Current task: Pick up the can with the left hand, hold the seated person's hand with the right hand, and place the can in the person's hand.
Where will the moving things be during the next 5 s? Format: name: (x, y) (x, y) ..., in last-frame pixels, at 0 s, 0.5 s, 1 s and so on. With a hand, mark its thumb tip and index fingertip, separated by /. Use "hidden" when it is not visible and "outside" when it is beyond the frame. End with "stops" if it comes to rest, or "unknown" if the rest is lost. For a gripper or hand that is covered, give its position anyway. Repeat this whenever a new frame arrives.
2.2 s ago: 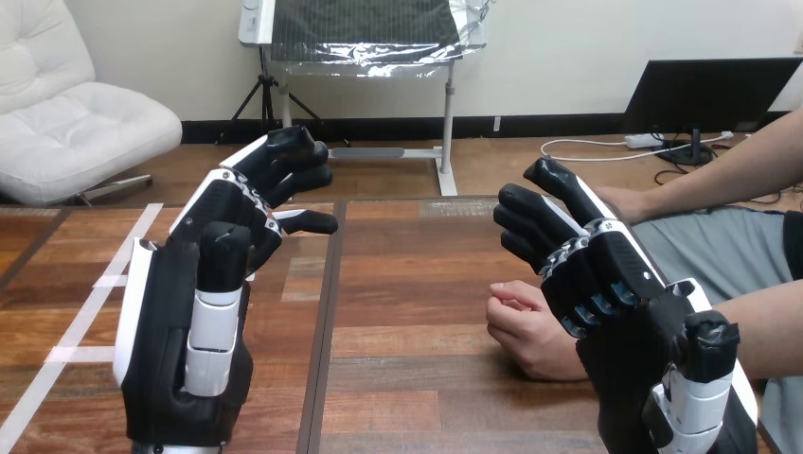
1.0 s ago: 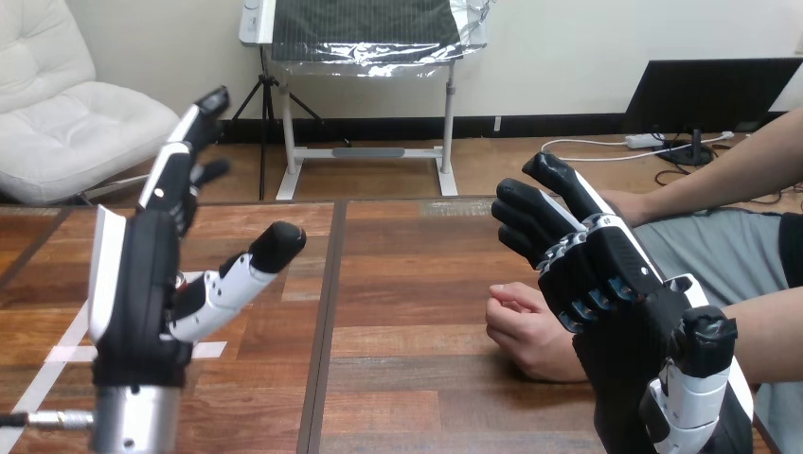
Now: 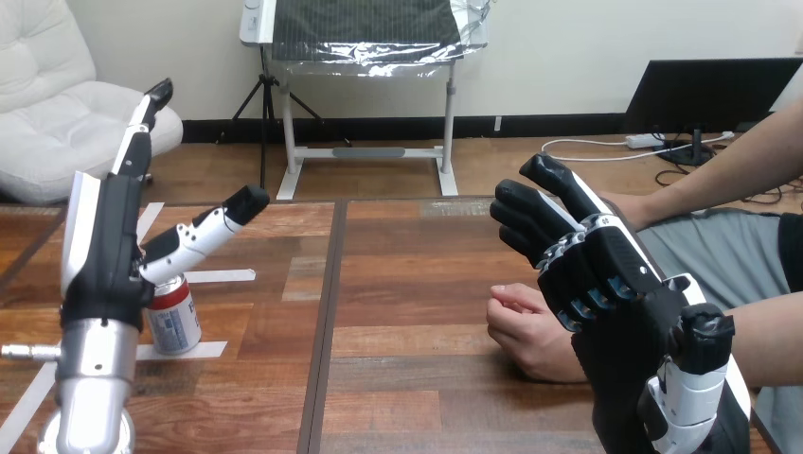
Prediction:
left robot hand: (262, 192)/(168, 83) (252, 200)/(160, 105) (242, 208)/(152, 128) (239, 229)/(154, 162) (234, 255)/(153, 194) (230, 276)/(152, 222) (228, 289)/(152, 238) (227, 300)/(152, 249) (226, 305)/(154, 254) (222, 313)/(160, 260) (217, 318)/(164, 265)
right robot hand: (708, 314)/(526, 163) (705, 314)/(524, 164) (703, 314)/(522, 166) (703, 314)/(521, 164) (702, 314)/(519, 166) (703, 314)/(518, 168) (705, 314)/(518, 168) (705, 315)/(517, 168) stops

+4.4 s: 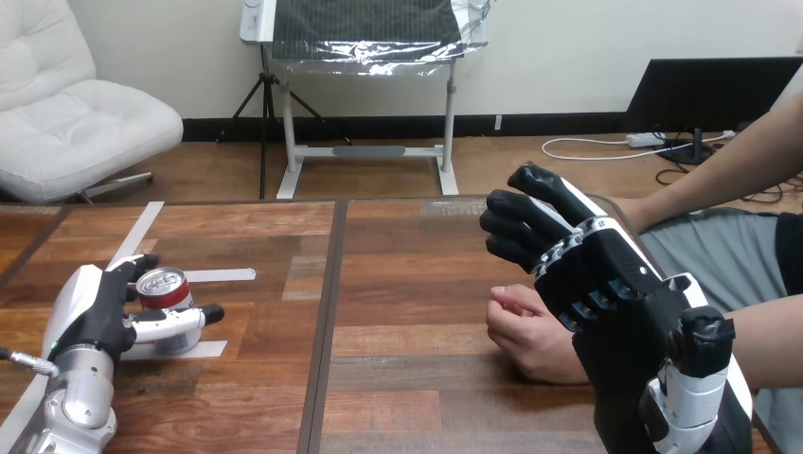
red and silver drink can: (171, 312) (171, 312) (172, 313) (177, 316) (178, 317) (179, 318) (180, 320) (193, 311) (215, 293) (239, 281) (263, 298)
left robot hand: (223, 312)/(159, 260) (218, 317)/(164, 264) (215, 319)/(169, 268) (216, 312)/(179, 270) (217, 312)/(179, 273) (219, 311)/(180, 274) (222, 311)/(182, 275) (234, 304)/(193, 264) (257, 290)/(218, 246) (282, 282)/(247, 234) (305, 301)/(276, 251)
right robot hand: (709, 316)/(513, 171) (710, 316)/(512, 172) (711, 316)/(512, 173) (713, 315)/(512, 173) (713, 314)/(513, 173) (713, 313)/(514, 173) (713, 311)/(515, 171) (694, 301)/(529, 166) (639, 293)/(524, 177) (582, 290)/(517, 193) (545, 302)/(518, 211)

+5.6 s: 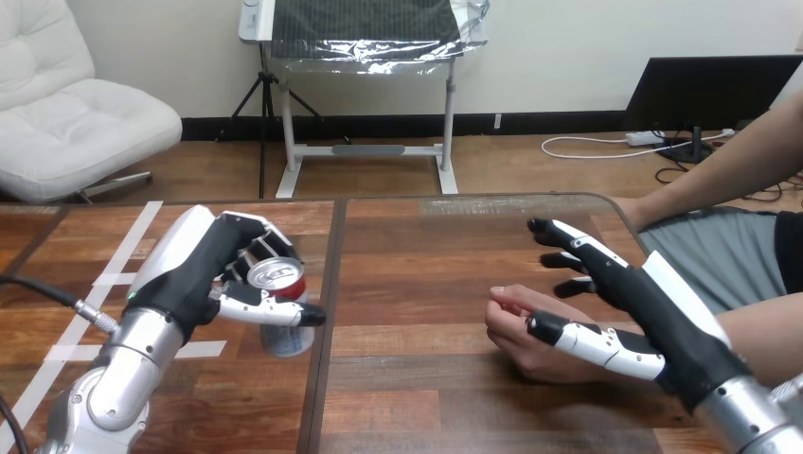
red and silver drink can: (281, 307) (289, 277) (298, 247) (299, 212) (300, 199) (304, 198) (308, 193) (306, 191) (302, 189) stops
left robot hand: (325, 316)/(301, 261) (335, 289)/(309, 228) (345, 263)/(317, 195) (350, 233)/(321, 158) (354, 222)/(326, 145) (358, 223)/(333, 143) (362, 219)/(337, 138) (361, 216)/(336, 136) (357, 214)/(331, 134) (354, 212)/(326, 132) (352, 210)/(324, 129)
right robot hand: (529, 321)/(528, 225) (549, 314)/(553, 211) (569, 307)/(578, 198) (587, 289)/(599, 170) (593, 299)/(600, 177) (591, 344)/(587, 235) (597, 366)/(583, 263) (606, 374)/(584, 266) (615, 384)/(584, 272) (624, 394)/(583, 278) (632, 402)/(590, 289)

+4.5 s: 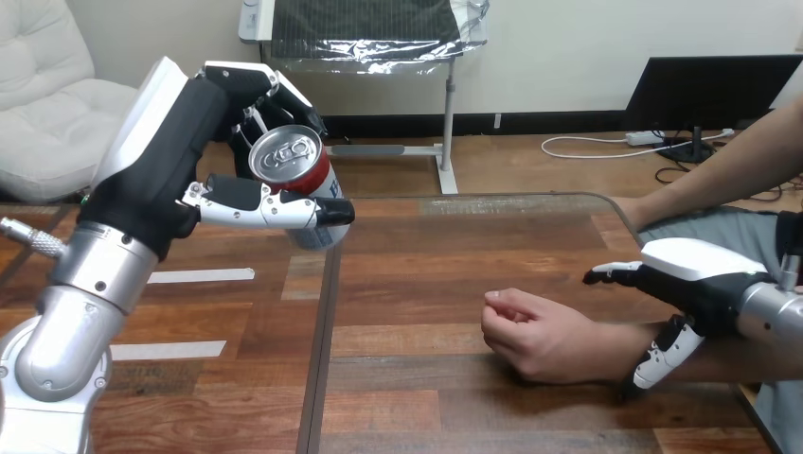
red and silver drink can: (299, 187) (297, 186) (296, 184) (296, 183) (296, 183) (296, 183) (296, 183) (296, 183) (297, 184) (300, 189) (316, 209)
left robot hand: (354, 212)/(326, 132) (352, 210)/(324, 129) (350, 208)/(322, 127) (350, 207)/(322, 127) (350, 207)/(322, 127) (350, 207)/(322, 127) (350, 207)/(322, 127) (350, 207)/(322, 127) (350, 208)/(323, 128) (353, 213)/(326, 134) (365, 230)/(338, 154)
right robot hand: (624, 394)/(583, 278) (632, 402)/(590, 289) (641, 410)/(596, 300) (649, 416)/(602, 316) (641, 416)/(604, 319) (630, 415)/(600, 316) (622, 415)/(598, 315) (619, 409)/(596, 313) (617, 404)/(596, 311) (615, 402)/(595, 310) (607, 394)/(589, 303)
human hand on the left: (486, 296)/(499, 314) (486, 297)/(500, 315) (487, 297)/(501, 316) (484, 299)/(501, 317) (479, 302)/(498, 322) (475, 304)/(495, 324) (472, 305)/(492, 325) (470, 305)/(490, 325) (469, 305)/(487, 324) (473, 300)/(472, 312) (487, 287)/(442, 317)

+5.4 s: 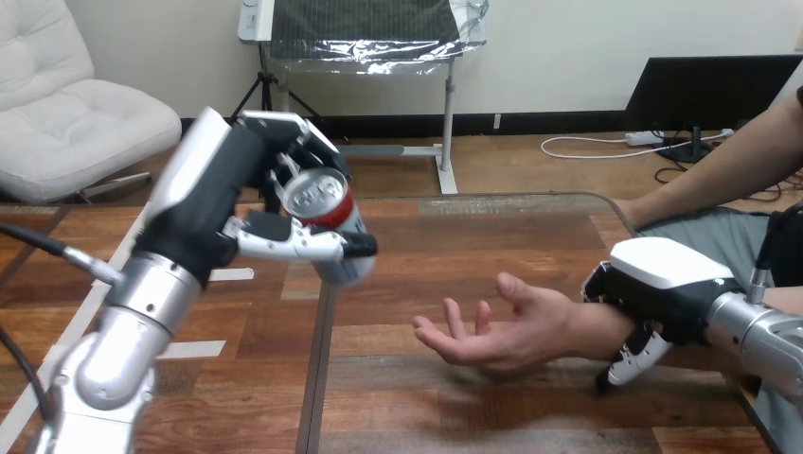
red and silver drink can: (330, 227) (346, 242) (356, 244) (374, 250) (393, 258) (406, 256) (421, 239) (431, 225) (438, 223) (443, 217) (448, 217)
left robot hand: (376, 246)/(350, 173) (390, 257)/(365, 191) (398, 256)/(373, 195) (414, 259)/(390, 202) (431, 265)/(409, 213) (444, 263)/(421, 213) (460, 246)/(434, 197) (471, 230)/(443, 183) (478, 228)/(451, 181) (484, 223)/(458, 176) (486, 223)/(465, 170)
right robot hand: (598, 386)/(583, 296) (587, 372)/(575, 280) (577, 360)/(567, 266) (568, 350)/(560, 257) (563, 346)/(554, 253) (563, 345)/(554, 252) (565, 343)/(558, 251) (566, 339)/(563, 247) (569, 342)/(565, 249) stops
human hand on the left: (501, 275)/(415, 325) (496, 246)/(394, 315) (484, 228)/(381, 308) (464, 209)/(372, 303) (439, 204)/(369, 298) (429, 209)/(375, 280) (439, 202)/(391, 261) (450, 192)/(400, 248) (458, 188)/(408, 246) (462, 183)/(413, 242) (467, 183)/(418, 241)

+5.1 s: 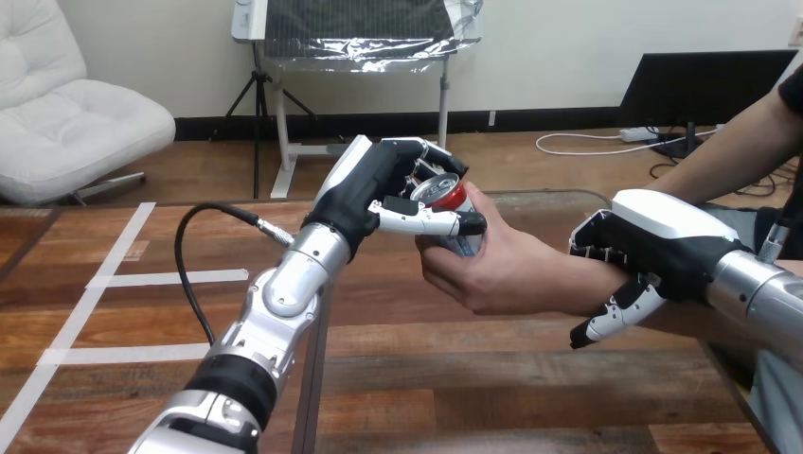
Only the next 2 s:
left robot hand: (486, 223)/(467, 169) (484, 202)/(457, 142) (475, 209)/(437, 161) (447, 224)/(421, 184) (422, 245)/(413, 205)
right robot hand: (572, 344)/(571, 252) (556, 330)/(566, 248) (533, 317)/(545, 233) (523, 307)/(528, 220) (525, 291)/(522, 211)
human hand on the left: (468, 183)/(419, 241) (476, 176)/(423, 231) (469, 168)/(416, 220) (468, 164)/(414, 213) (471, 165)/(416, 212)

